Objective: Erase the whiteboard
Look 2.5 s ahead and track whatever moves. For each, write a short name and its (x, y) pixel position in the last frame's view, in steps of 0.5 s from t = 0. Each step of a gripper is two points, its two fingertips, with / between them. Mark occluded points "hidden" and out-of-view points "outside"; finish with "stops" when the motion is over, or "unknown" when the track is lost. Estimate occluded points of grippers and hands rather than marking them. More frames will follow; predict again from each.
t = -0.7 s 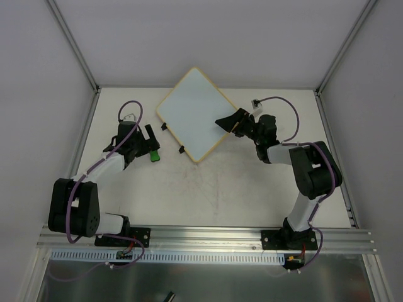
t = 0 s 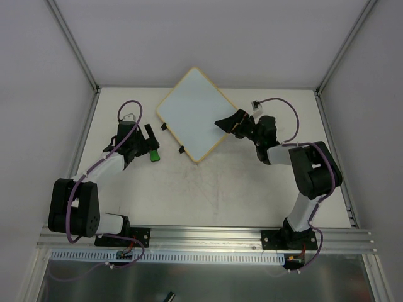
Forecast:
left gripper: (159, 147)/(148, 125) (158, 147)/(147, 125) (156, 148)/(143, 132) (154, 150)/(137, 140) (154, 157)/(138, 148) (155, 164)/(139, 155)
right gripper: (215, 123)/(229, 130) (220, 130)/(232, 137) (234, 140)/(248, 152) (248, 152)/(264, 169) (252, 163)/(267, 180) (254, 173)/(268, 189)

